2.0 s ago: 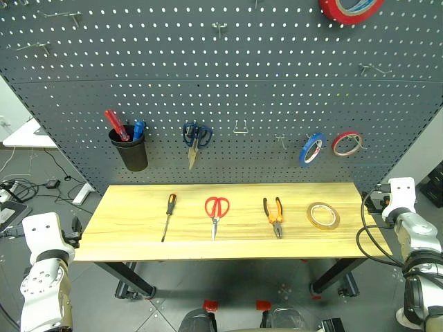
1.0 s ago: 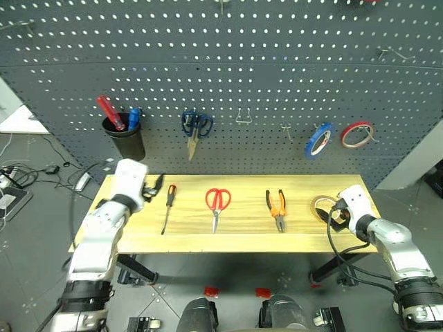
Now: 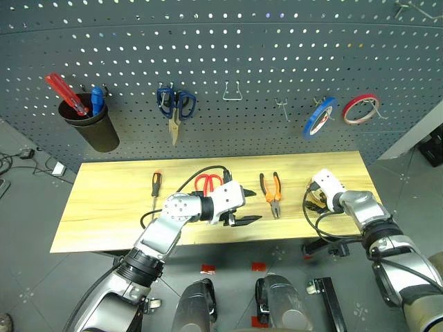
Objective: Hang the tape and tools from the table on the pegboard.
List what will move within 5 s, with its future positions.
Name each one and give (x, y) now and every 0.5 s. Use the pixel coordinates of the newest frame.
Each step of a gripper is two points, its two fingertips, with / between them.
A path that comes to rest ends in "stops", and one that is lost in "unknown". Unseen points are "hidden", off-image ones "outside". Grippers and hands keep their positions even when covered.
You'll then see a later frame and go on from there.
yellow tape roll: (323, 191) (328, 187) (335, 162) (300, 127) (292, 124) (285, 120) (282, 121) (281, 121) (280, 120) (279, 117) (278, 117)
orange and black pliers: (272, 194) (273, 194) (272, 193) (273, 194) (272, 193) (272, 193) (273, 192) (272, 190) (272, 189) (240, 127) (207, 38)
left gripper: (257, 194)/(263, 216) (256, 192)/(263, 215) (246, 171)/(257, 191) (233, 145)/(250, 162) (230, 166)/(241, 186) (226, 187)/(233, 210) (221, 197)/(225, 220) (219, 201)/(223, 224) (217, 205)/(221, 228) (192, 157)/(207, 175) (186, 128)/(205, 142)
right gripper: (305, 203)/(319, 194) (313, 197)/(318, 193) (313, 178)/(320, 173) (277, 154)/(285, 146) (270, 166)/(281, 158) (262, 179)/(277, 170) (260, 189)/(274, 177) (263, 191)/(274, 183) (267, 193)/(273, 190) (233, 145)/(243, 141) (204, 64)/(216, 59)

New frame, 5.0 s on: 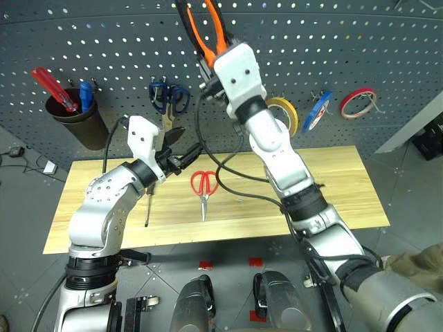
yellow tape roll: (278, 117) (284, 118) (291, 112) stops
orange and black pliers: (207, 38) (203, 33) (221, 48) (248, 61) (255, 67) (256, 67) (258, 67) (259, 68) (258, 67) stops
red scissors: (204, 192) (207, 190) (209, 185) (211, 184) (211, 185) (212, 185) (213, 185) (213, 185) (211, 163) (190, 129) (177, 112)
black and orange screwdriver: (150, 192) (152, 190) (154, 185) (157, 183) (156, 184) (157, 183) (159, 183) (159, 183) (158, 183) (156, 184) hidden
left gripper: (186, 128)/(205, 142) (195, 121)/(214, 135) (195, 127)/(215, 140) (196, 137)/(217, 150) (195, 160)/(220, 169) (198, 190)/(221, 193) (205, 198)/(222, 200) (208, 195)/(213, 196) (206, 177)/(210, 178) (179, 147)/(185, 149) (169, 132)/(175, 133)
right gripper: (204, 64)/(216, 59) (200, 53)/(218, 42) (218, 69)/(237, 53) (228, 100)/(259, 90) (234, 140)/(261, 126) (238, 193)/(257, 172) (233, 202)/(251, 180) (235, 203)/(253, 181) (237, 184)/(257, 156) (236, 168)/(261, 135) (232, 155)/(257, 123)

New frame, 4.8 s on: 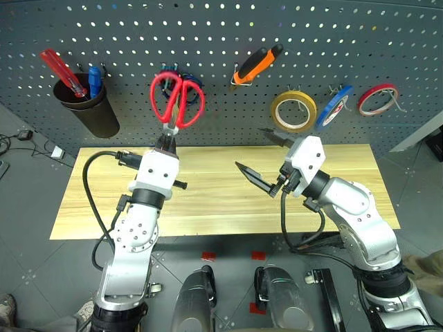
yellow tape roll: (293, 111) (291, 111) (286, 110) (288, 105) (291, 100) (293, 97) (289, 105) (288, 111) (285, 113) (280, 114) (274, 118)
orange and black pliers: (255, 66) (253, 66) (247, 66) (248, 58) (249, 51) (251, 45) (250, 58) (249, 67) (245, 69) (238, 72) (236, 79)
red scissors: (175, 112) (179, 112) (167, 107) (165, 100) (164, 93) (161, 90) (167, 99) (172, 105) (168, 107) (162, 110) (164, 115)
black and orange screwdriver: hidden hidden (151, 187) (147, 185) (142, 182) (138, 181) (113, 133) (49, 53) (38, 49) (62, 86) (85, 97)
left gripper: (165, 134)/(171, 136) (174, 128)/(181, 129) (155, 185)/(184, 187) (146, 181)/(171, 183) (137, 178)/(157, 178) (132, 175)/(144, 174) (108, 129)/(122, 131) (41, 39)/(54, 40) (12, 19)/(39, 22) (51, 55)/(92, 61) (87, 122)/(124, 124)
right gripper: (235, 161)/(259, 129) (228, 146)/(253, 114) (224, 183)/(244, 158) (214, 185)/(234, 158) (203, 186)/(223, 157) (194, 188)/(213, 157) (201, 176)/(221, 144) (196, 153)/(220, 122) (192, 141)/(218, 111) (197, 142)/(223, 114) (222, 153)/(247, 128)

